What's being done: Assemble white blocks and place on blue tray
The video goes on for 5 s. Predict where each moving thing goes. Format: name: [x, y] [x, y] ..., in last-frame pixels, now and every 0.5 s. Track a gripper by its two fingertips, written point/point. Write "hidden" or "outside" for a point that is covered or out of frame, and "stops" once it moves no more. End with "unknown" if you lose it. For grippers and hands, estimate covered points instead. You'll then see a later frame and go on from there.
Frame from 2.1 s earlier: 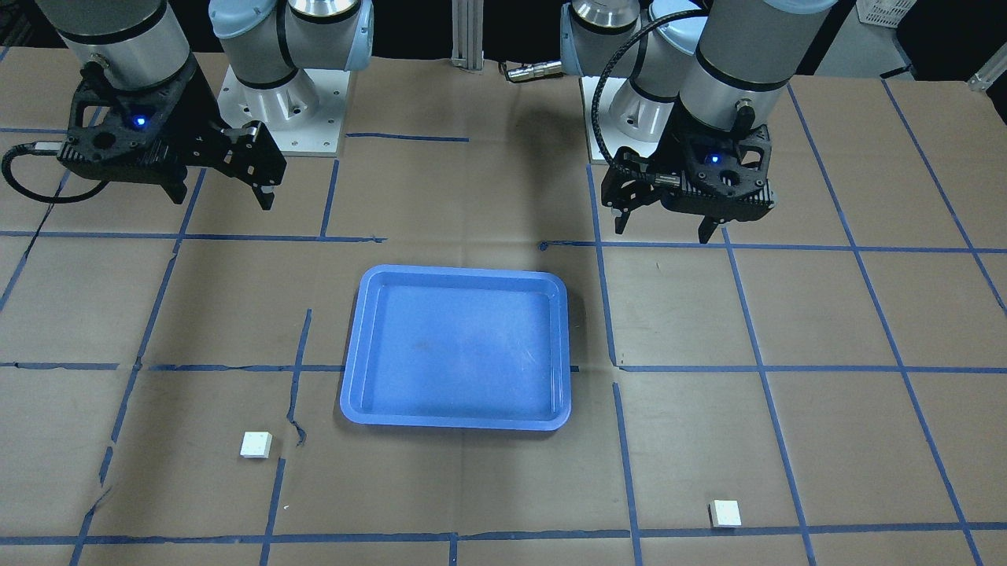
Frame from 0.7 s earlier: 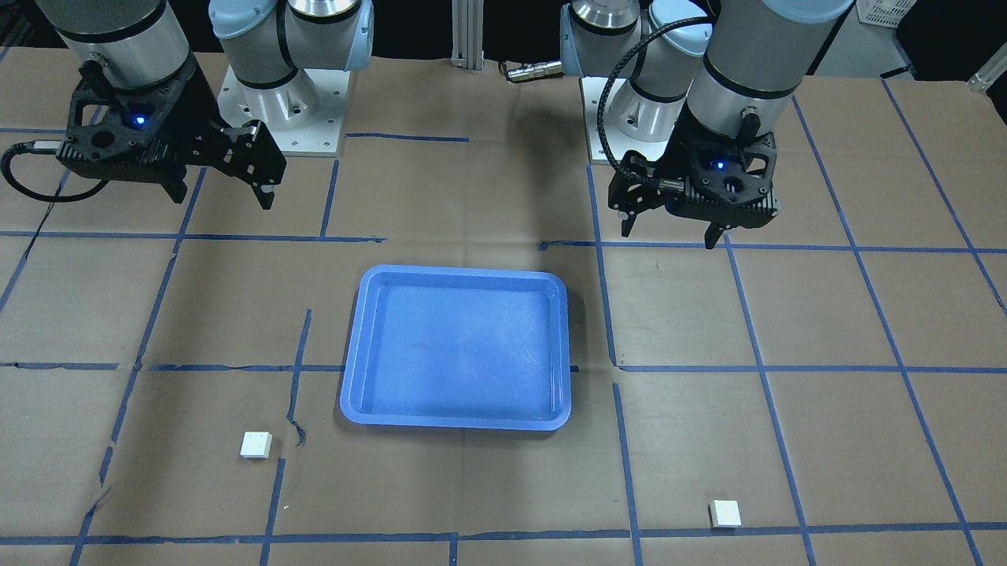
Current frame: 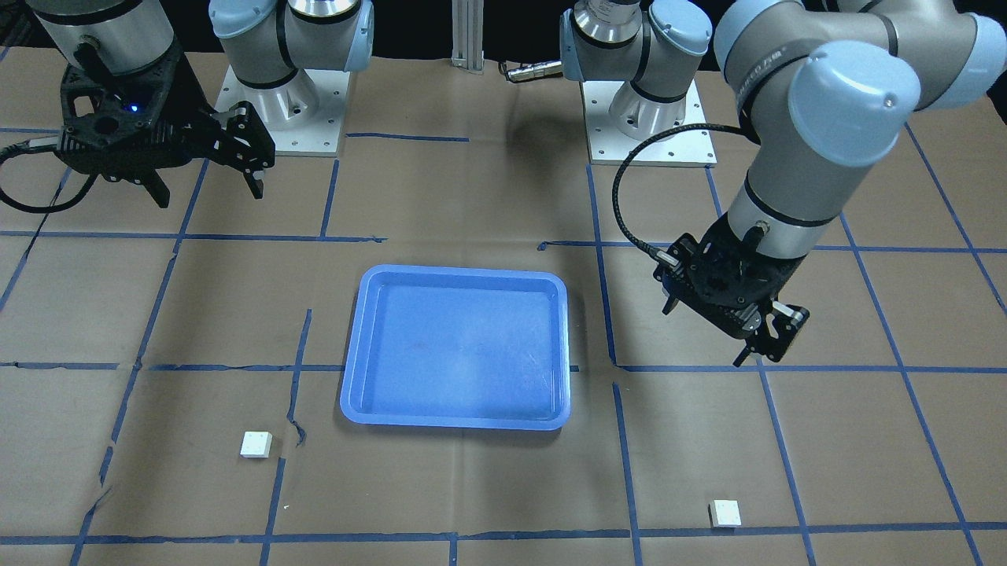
small white block: [725, 514] [725, 514] [725, 514] [725, 514] [710, 497] [692, 477] [675, 458] [607, 410] [523, 353] hidden hidden
robot's left gripper: [736, 363]/[674, 315] [750, 440]/[718, 376] [760, 506]/[743, 440] [742, 530]/[730, 465] [727, 531]/[719, 471] [728, 515]/[724, 490] [700, 480]/[698, 454] [591, 407]/[592, 383] [514, 347]/[515, 325] [467, 337]/[466, 317] [463, 340]/[463, 320]
robot's right gripper: [257, 196]/[170, 205] [241, 196]/[152, 226] [214, 198]/[138, 248] [181, 226]/[134, 293] [138, 276]/[114, 348] [153, 319]/[137, 390] [199, 365]/[187, 434] [235, 400]/[222, 464] [252, 410]/[240, 472] [262, 402]/[252, 462] [264, 407]/[255, 461]

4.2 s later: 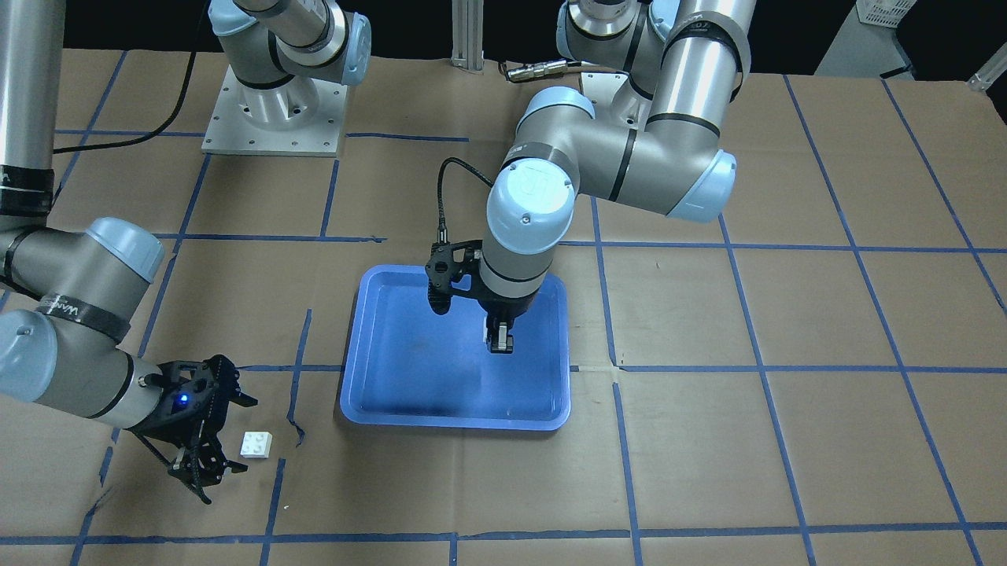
small white block: [496, 335] hidden hidden hidden hidden [467, 340] stops
small white block: [255, 445] [254, 444] [254, 443] [253, 442] [250, 427] [246, 409] [296, 388] [358, 366] [420, 344] [432, 342] [445, 340]
robot's left gripper: [493, 340]/[493, 319] [462, 339]/[462, 319] [465, 339]/[465, 320] [466, 346]/[465, 313] [474, 346]/[471, 292] [554, 283]/[534, 225] [631, 224]/[586, 173] [662, 203]/[593, 174] [692, 198]/[615, 188] [714, 205]/[637, 201] [721, 208]/[645, 205]
robot's right gripper: [256, 407]/[245, 468] [263, 403]/[253, 462] [264, 411]/[256, 460] [259, 431]/[255, 454] [239, 444]/[233, 469] [238, 411]/[232, 436] [314, 367]/[311, 391] [400, 348]/[397, 370] [424, 336]/[422, 356] [432, 337]/[430, 355] [446, 333]/[444, 352]

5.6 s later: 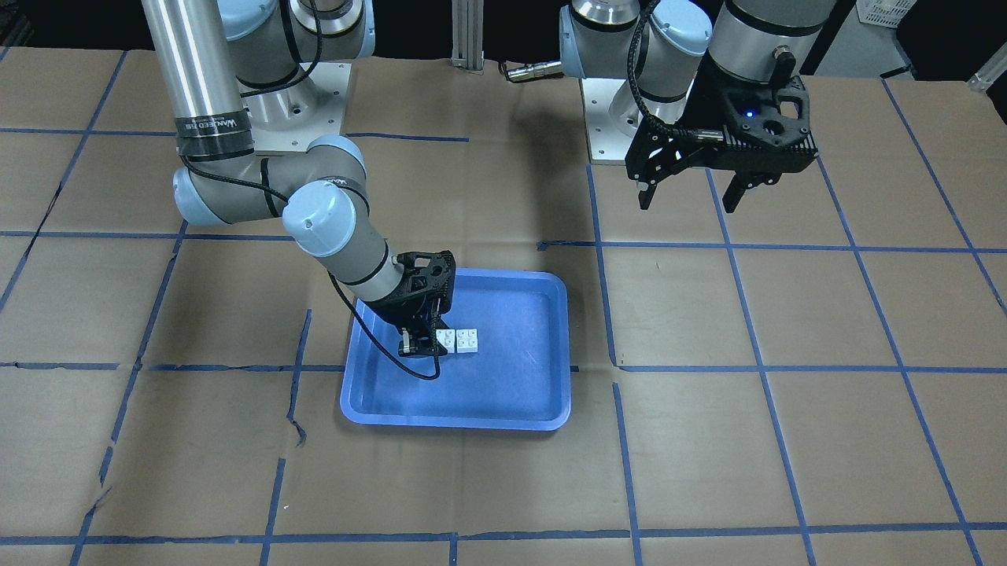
robot's right gripper: [448, 334]/[445, 352] [448, 333]/[445, 352] [448, 333]/[446, 351] [451, 331]/[450, 349] [452, 331]/[450, 349] [453, 331]/[451, 350] [456, 314]/[451, 359] [455, 319]/[446, 368] [442, 327]/[425, 380] [379, 321]/[348, 381] [299, 298]/[242, 353]

